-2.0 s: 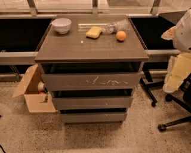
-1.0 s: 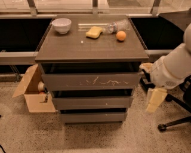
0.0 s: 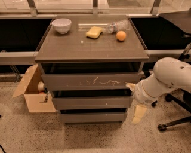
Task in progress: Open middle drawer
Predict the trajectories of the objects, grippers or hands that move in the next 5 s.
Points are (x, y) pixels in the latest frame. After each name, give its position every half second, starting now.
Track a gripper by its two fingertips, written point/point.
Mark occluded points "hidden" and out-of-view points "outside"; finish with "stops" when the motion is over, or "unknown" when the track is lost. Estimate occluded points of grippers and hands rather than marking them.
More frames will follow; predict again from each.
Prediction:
gray drawer: (93, 100) (93, 100) (93, 100) (93, 100) (93, 100) (93, 100) (93, 100) (93, 100) (93, 100) (92, 102) (92, 104)
robot gripper: (126, 85)/(134, 123) (120, 93)/(129, 127) (117, 98)/(125, 129) (117, 98)/(125, 129) (118, 98)/(126, 127) (120, 97)/(127, 124) (120, 94)/(127, 121) (118, 91)/(124, 118) (117, 93)/(121, 115) (116, 98)/(118, 112) (116, 103)/(117, 110)

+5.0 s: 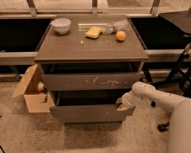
gray drawer: (92, 104) (92, 105) (92, 105) (92, 105) (92, 105) (92, 105) (92, 105) (92, 107) (92, 111) (92, 115) (92, 115)
robot gripper: (116, 103)/(117, 110) (116, 104)/(117, 110) (116, 104)/(117, 110) (115, 100)/(119, 115) (115, 97)/(121, 120) (115, 98)/(123, 124) (116, 103)/(123, 128) (115, 107)/(118, 125) (115, 117)/(117, 127) (115, 124)/(117, 130) (114, 123)/(116, 130)

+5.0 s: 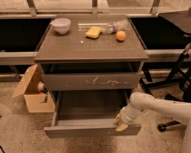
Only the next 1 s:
robot gripper: (114, 123)/(116, 130) (113, 118)/(119, 134) (112, 113)/(121, 138)

